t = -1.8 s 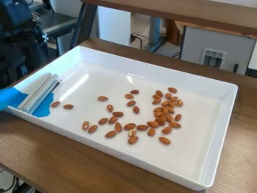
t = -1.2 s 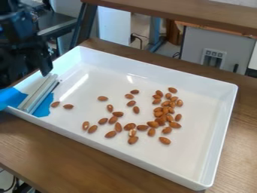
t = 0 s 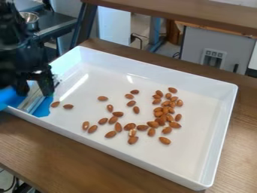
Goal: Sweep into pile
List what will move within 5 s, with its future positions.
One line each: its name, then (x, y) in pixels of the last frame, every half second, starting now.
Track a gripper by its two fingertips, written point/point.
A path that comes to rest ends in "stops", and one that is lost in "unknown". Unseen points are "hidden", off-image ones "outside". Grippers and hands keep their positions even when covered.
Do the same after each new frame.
silver metal bar: (39, 94) (42, 100) (46, 106) (57, 110) (76, 111) (96, 108) (126, 109) (166, 113) (166, 113) (111, 107) (57, 102)
brown almonds: (143, 115) (142, 117) (142, 119) (142, 120) (144, 120) (146, 121) (152, 124) (168, 130) (180, 133) stops
white plastic tray: (129, 111) (128, 113) (127, 116) (127, 117) (128, 117) (131, 118) (133, 119) stops
black robot gripper: (22, 95)/(49, 96) (29, 103)/(51, 104) (35, 110)/(53, 113) (47, 114)/(63, 117) (65, 114)/(82, 116) (88, 113)/(104, 113) (119, 116)/(136, 115) (159, 123)/(176, 121) (158, 122)/(176, 120) (102, 113)/(118, 114) (46, 104)/(60, 108)

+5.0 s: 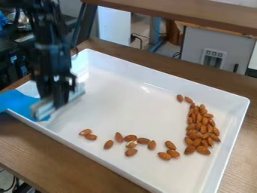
silver metal bar: (57, 102) (71, 116) (93, 126) (118, 136) (139, 144) (162, 139) (182, 127) (154, 120) (141, 124) (149, 147) (164, 141)
brown almonds: (180, 133) (180, 135) (181, 136) (185, 137) (189, 138) (195, 137) (202, 137) (201, 136) (200, 136) (200, 136) (201, 130)
black robot gripper: (46, 104)/(60, 108) (61, 119)/(74, 126) (82, 129)/(95, 137) (107, 140)/(123, 145) (129, 149)/(148, 152) (156, 147)/(175, 144) (177, 138)/(194, 133) (149, 132)/(168, 127) (135, 137)/(155, 131) (142, 158)/(162, 153) (159, 151)/(177, 145)

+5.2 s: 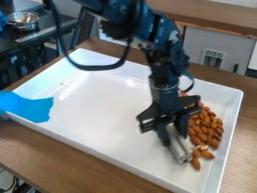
silver metal bar: (171, 136) (179, 125) (134, 95) (74, 94) (54, 101) stops
brown almonds: (202, 127) (203, 122) (200, 121) stops
black robot gripper: (167, 146)/(184, 139) (176, 135)/(192, 129) (131, 108)/(147, 100) (64, 100)/(82, 100) (45, 104)/(61, 106) outside outside (0, 98)/(24, 115) (4, 100)/(26, 117) stops

